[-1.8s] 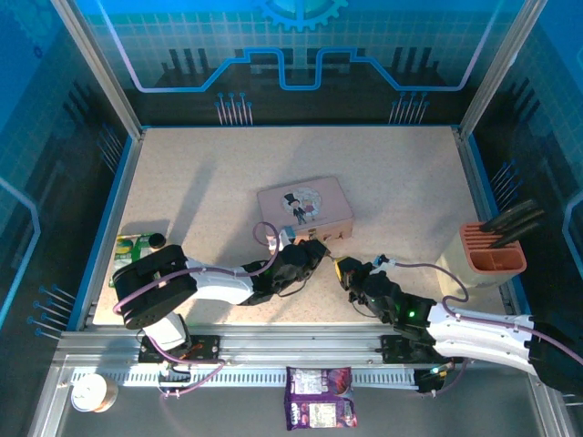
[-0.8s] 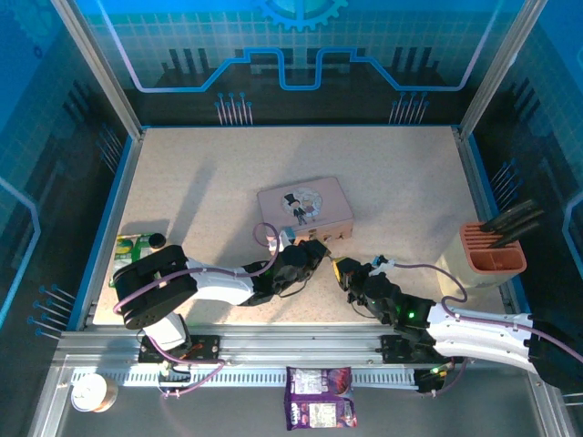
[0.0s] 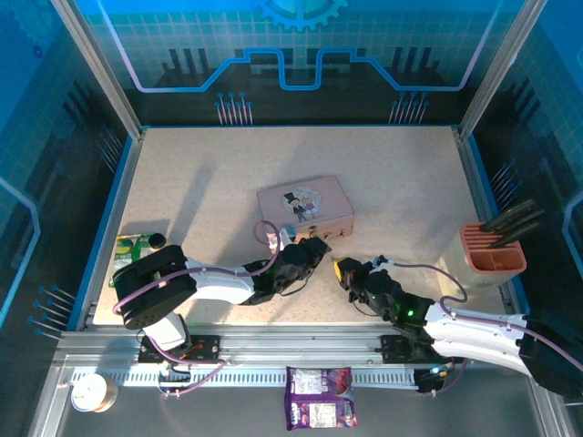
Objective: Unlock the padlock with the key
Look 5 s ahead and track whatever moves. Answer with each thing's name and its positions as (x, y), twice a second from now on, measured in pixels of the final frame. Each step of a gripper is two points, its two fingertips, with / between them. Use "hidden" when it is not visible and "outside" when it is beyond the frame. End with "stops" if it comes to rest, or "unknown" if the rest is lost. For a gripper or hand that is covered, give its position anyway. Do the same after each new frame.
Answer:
pink tin box: (305, 211) (306, 211) (309, 213) (304, 208) (289, 196) (284, 193) stops
small brass padlock: (322, 241) (322, 240) (325, 240) (314, 235) (285, 227) (276, 225) stops
small silver key: (333, 259) (332, 259) (332, 258) hidden (300, 251) hidden hidden hidden hidden hidden hidden
robot's left gripper: (324, 245)/(326, 243) (325, 244)/(326, 243) (328, 244)/(329, 242) (323, 246)/(324, 244) (287, 228)/(289, 227) (273, 228)/(275, 227) (273, 233)/(278, 230) (268, 241)/(278, 234) (263, 239)/(275, 232) (259, 241)/(272, 233) (257, 241)/(270, 233)
robot's right gripper: (337, 260)/(337, 261) (336, 261)/(336, 261) (336, 261)/(336, 262) (338, 261)/(338, 262) (328, 250)/(335, 256) (294, 243)/(307, 242) (296, 249)/(306, 246) (299, 250)/(305, 248) (298, 248)/(303, 247) (299, 250)/(304, 248) (305, 253)/(306, 253)

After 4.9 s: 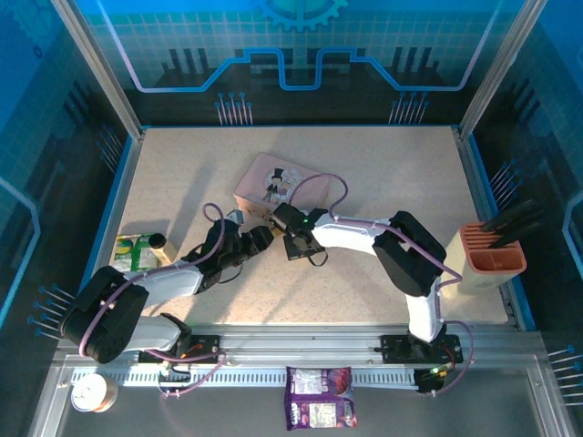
small silver key: hidden hidden hidden hidden (302, 249) (302, 250) (303, 250) (306, 254) (309, 259) (312, 264) (311, 265)
robot's left gripper: (257, 241)/(271, 233) (266, 243)/(278, 238) (285, 242)/(293, 248) (297, 244)/(302, 252) (302, 247)/(305, 254) (304, 247)/(305, 251) (305, 249)/(305, 249) (314, 231)/(314, 231) (309, 251)/(309, 251) (308, 266)/(308, 267) (309, 269)/(309, 269)
robot's right gripper: (302, 250)/(303, 250) (300, 253)/(301, 253) (302, 236)/(302, 236) (303, 233)/(304, 233) (302, 237)/(303, 237) (301, 241)/(302, 241) (303, 239)/(304, 239) (336, 242)/(349, 241) (322, 263)/(329, 251) (319, 271)/(322, 258) (315, 269)/(316, 260)

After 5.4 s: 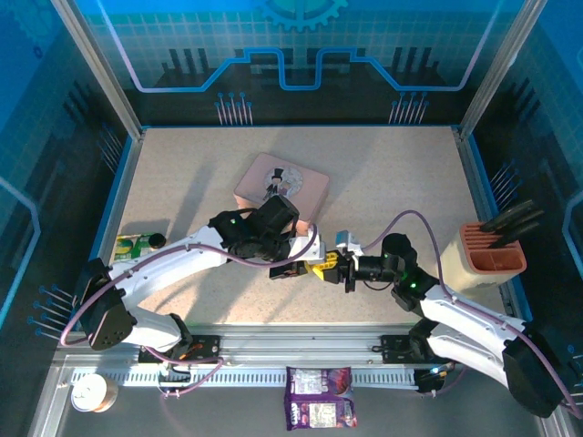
pink tin box: (281, 193) (281, 193) (281, 193) (281, 193) (281, 193) (281, 193) (281, 193) (282, 194) (286, 196) (293, 200) (300, 202)
small brass padlock: hidden hidden hidden hidden (274, 228) hidden hidden hidden hidden (297, 233) (305, 236)
small silver key: (311, 265) (310, 264) (311, 262) (320, 251) (323, 244) (323, 245) (324, 246) (326, 247) (329, 251) (333, 256) (334, 259)
robot's left gripper: (309, 269)/(309, 270) (308, 268)/(308, 269) (307, 265)/(307, 266) (274, 216)/(288, 230) (253, 234)/(269, 231) (261, 236)/(276, 232) (269, 231)/(281, 227) (273, 231)/(276, 231) (277, 236)/(280, 235) (295, 243)/(296, 242) (308, 243)/(309, 242)
robot's right gripper: (314, 266)/(315, 264) (315, 266)/(315, 264) (314, 263)/(314, 262) (332, 244)/(332, 243) (328, 247)/(328, 247) (329, 245)/(330, 245) (330, 247)/(331, 247) (332, 247)/(332, 247) (335, 251)/(335, 251) (338, 256)/(338, 257) (343, 262)/(343, 262)

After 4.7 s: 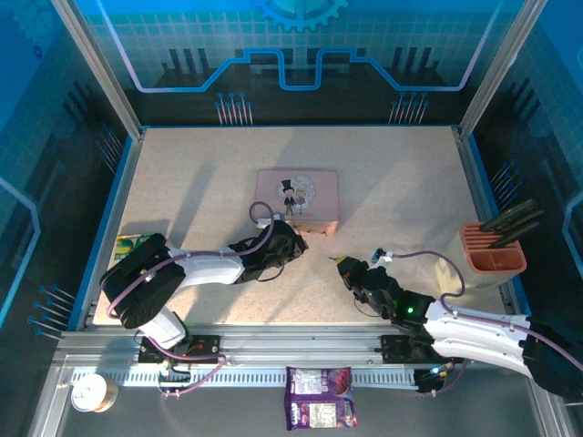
pink tin box: (296, 201) (302, 203) (306, 203) (308, 203) (309, 202) (309, 202) (309, 202) (310, 202) (310, 203) (309, 204) (303, 207)
small brass padlock: (297, 233) (310, 238) (318, 241) (323, 241) (325, 239) (326, 239) (327, 239) (327, 239) (328, 239) (326, 241) (313, 245)
small silver key: (334, 259) (333, 259) (332, 257) (333, 253) (337, 250) (338, 250) (338, 250) (339, 249) (337, 249) (332, 249) (319, 253)
robot's left gripper: (300, 243)/(302, 243) (312, 243)/(312, 242) (317, 243)/(318, 242) (322, 243)/(323, 242) (324, 242)/(325, 241) (326, 241)/(327, 241) (327, 241)/(327, 240) (326, 241)/(327, 240) (327, 242)/(328, 241) (325, 244)/(325, 244) (311, 247)/(312, 246)
robot's right gripper: (340, 260)/(340, 260) (341, 261)/(341, 262) (336, 258)/(336, 258) (339, 254)/(339, 255) (343, 252)/(343, 252) (343, 250)/(343, 251) (342, 252)/(342, 252) (341, 251)/(341, 251) (339, 250)/(339, 251) (335, 249)/(335, 252) (324, 244)/(331, 250)

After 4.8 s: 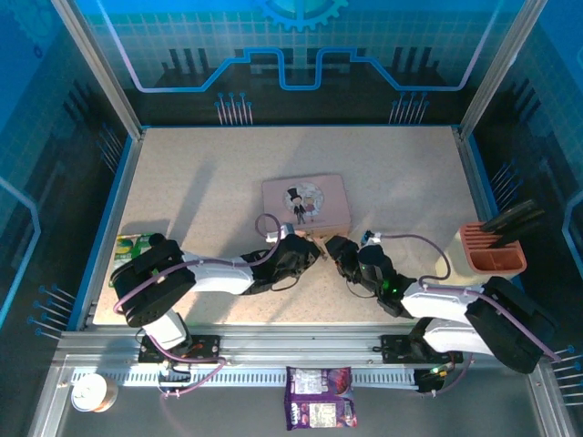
small brass padlock: (318, 246) (306, 243) (302, 240) (298, 240) (298, 241) (298, 241) (299, 243) (300, 245) (302, 246) (302, 245) (305, 241)
small silver key: (323, 254) (313, 252) (309, 251) (306, 252) (304, 253) (305, 253) (306, 255) (306, 257) (307, 258) (306, 256) (307, 252)
robot's left gripper: (315, 249)/(316, 248) (303, 243)/(304, 242) (301, 242)/(301, 241) (300, 244)/(300, 243) (299, 246)/(299, 245) (299, 245)/(299, 245) (299, 246)/(300, 246) (281, 244)/(293, 235) (244, 220)/(266, 210) (253, 212)/(274, 207) (264, 217)/(284, 212)
robot's right gripper: (327, 241)/(332, 250) (317, 256)/(328, 253) (305, 265)/(313, 256) (306, 259)/(311, 253) (305, 256)/(311, 249) (307, 252)/(308, 251) (306, 255)/(306, 255) (308, 257)/(309, 257) (307, 260)/(307, 260) (304, 254)/(304, 255) (305, 252)/(306, 252)

